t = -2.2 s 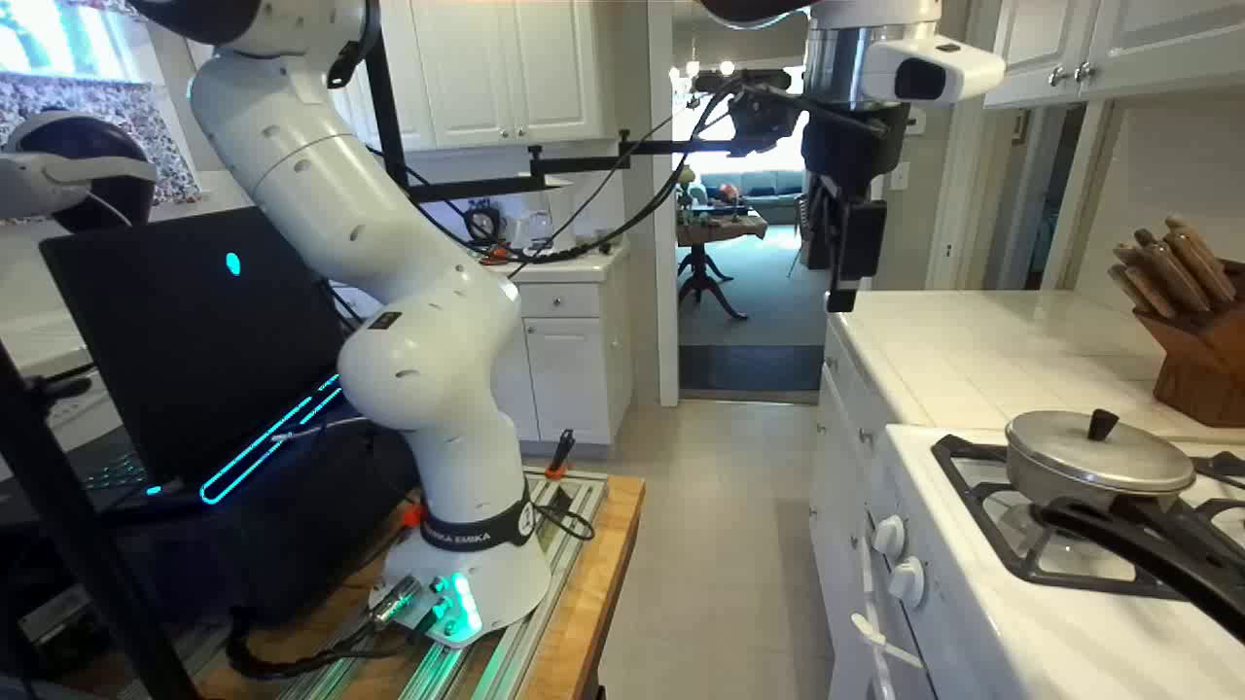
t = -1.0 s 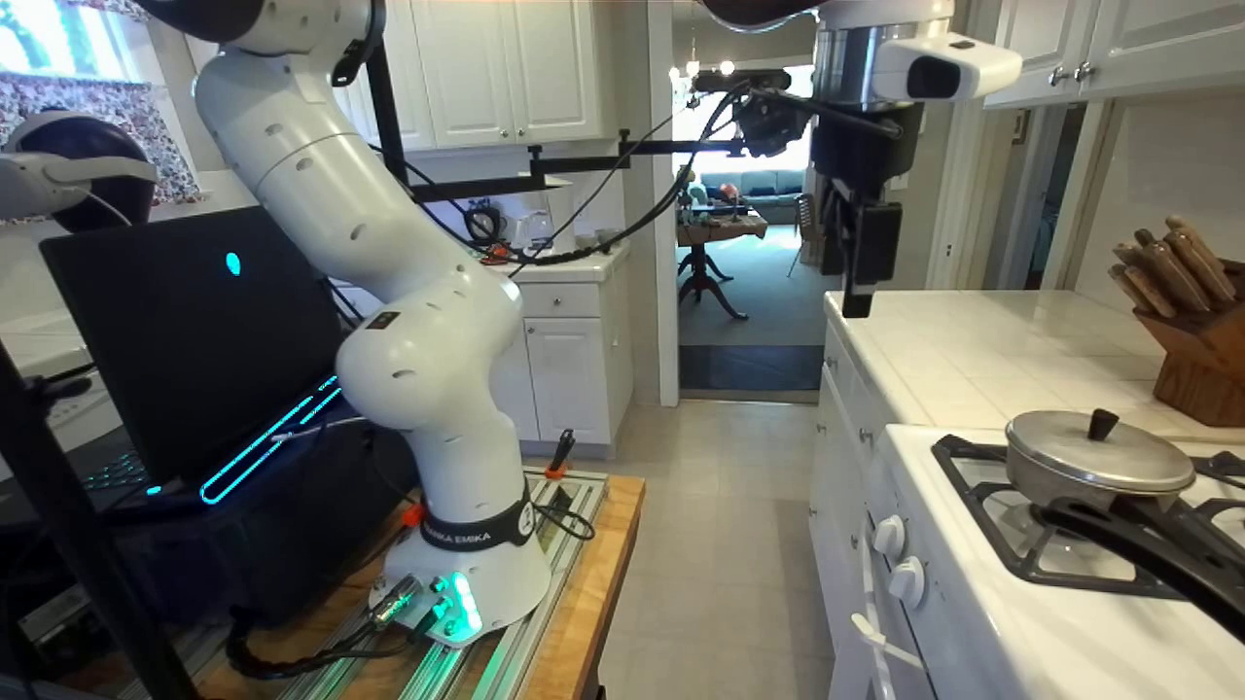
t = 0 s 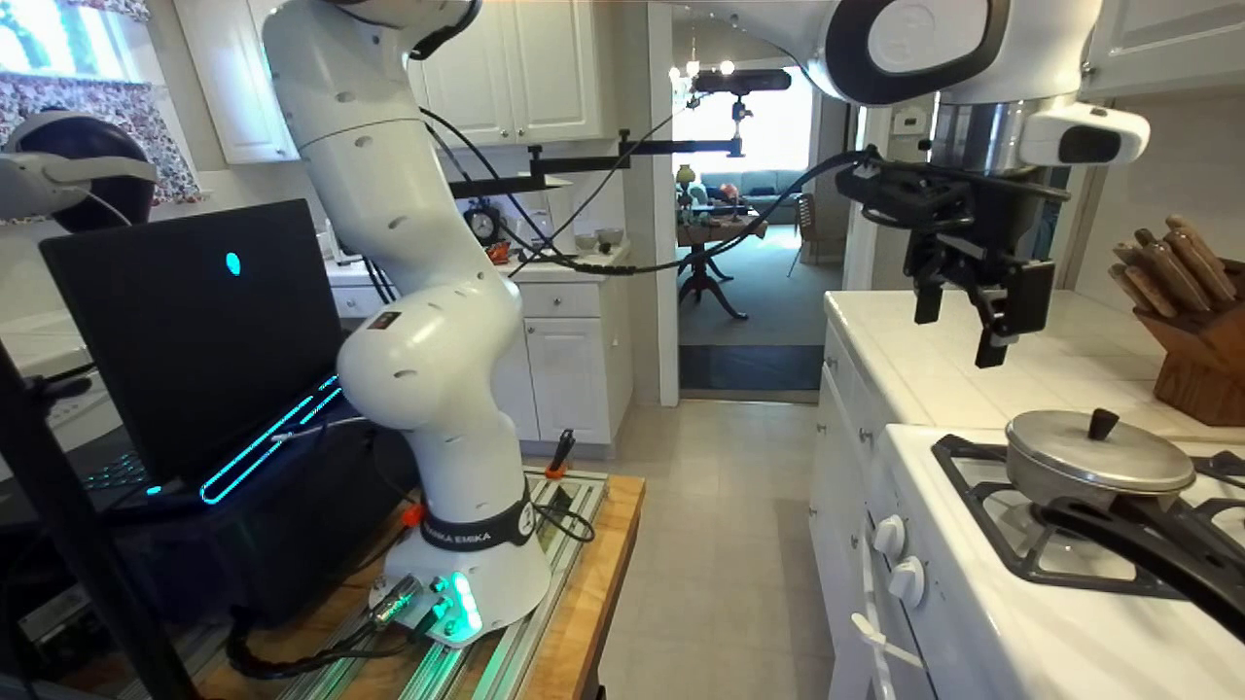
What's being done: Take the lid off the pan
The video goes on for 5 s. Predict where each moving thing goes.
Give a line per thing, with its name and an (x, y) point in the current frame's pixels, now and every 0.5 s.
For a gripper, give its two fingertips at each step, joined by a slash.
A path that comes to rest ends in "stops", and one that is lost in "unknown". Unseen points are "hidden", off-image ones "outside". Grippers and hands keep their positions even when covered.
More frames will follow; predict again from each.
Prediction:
metal lid with black knob: (1099, 447) (1099, 447) (1099, 447) (1099, 447) (1099, 447) (1099, 447) (1099, 447) (1099, 447) (1099, 447) (1104, 440) (1119, 420)
gripper: (986, 366)/(929, 326) (1031, 368)/(960, 333) (1046, 372)/(972, 337) (1073, 394)/(1003, 357) (1091, 420)/(1021, 381) (1129, 433)/(1055, 393) (1143, 432)/(1068, 392) (1139, 433)/(1078, 401) (1121, 427)/(1099, 416) (1122, 426)/(1102, 415) (1140, 397)/(1118, 387)

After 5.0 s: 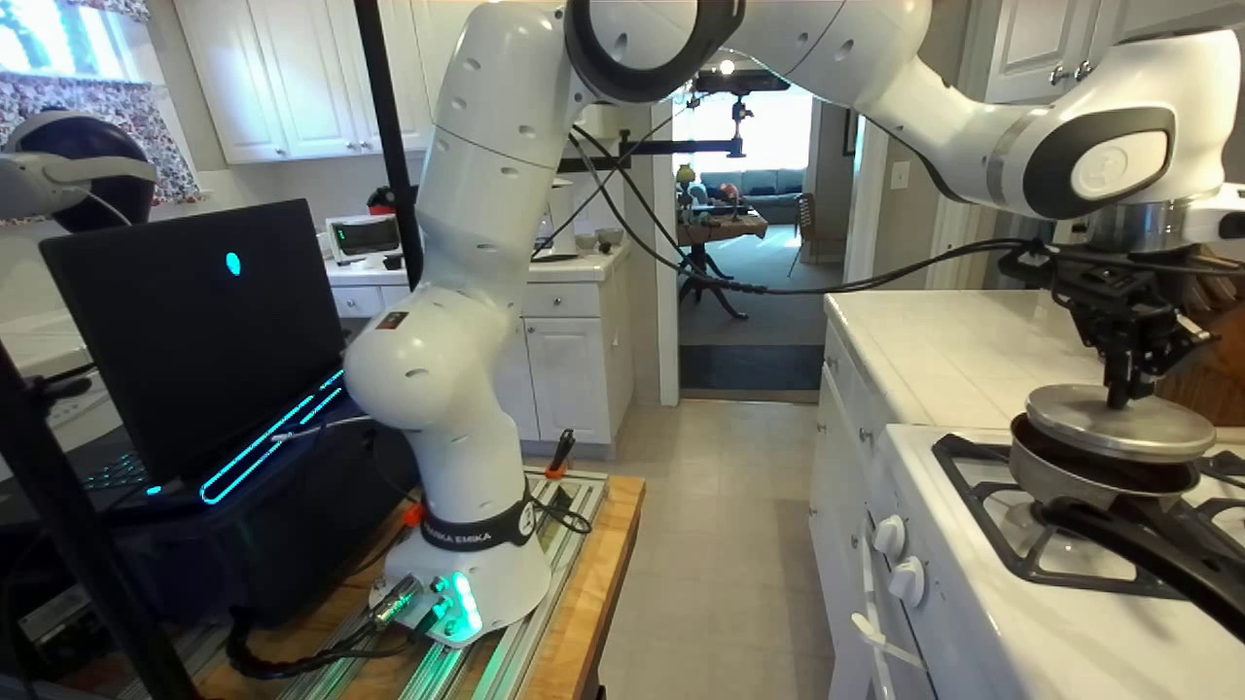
metal lid with black knob: (1119, 420) (1099, 391) (1064, 366) (1038, 378) (1012, 391) (1004, 400) (1001, 402) stops
gripper: (1140, 397)/(1118, 387) (1132, 362)/(1111, 354) (1083, 343)/(1064, 337) (1046, 351)/(1029, 346) (1027, 373)/(1011, 367) (1018, 382)/(1003, 376) (1017, 384)/(1002, 377) (1014, 383)/(999, 377) (1017, 380)/(987, 369) (1046, 366)/(990, 346) (1058, 342)/(1000, 324)

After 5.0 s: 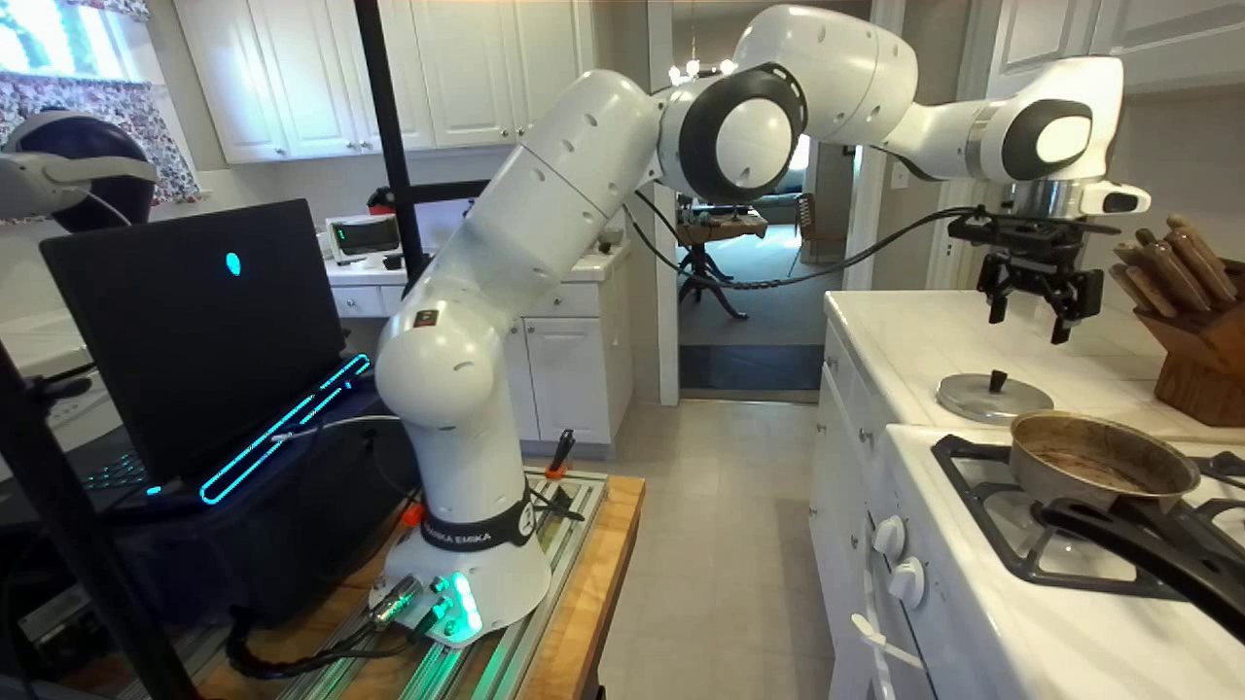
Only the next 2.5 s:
gripper: (1058, 342)/(1000, 324) (1086, 328)/(1031, 312) (1094, 327)/(1049, 308) (1088, 336)/(1047, 313) (1083, 343)/(1043, 318) (1082, 348)/(1042, 322)

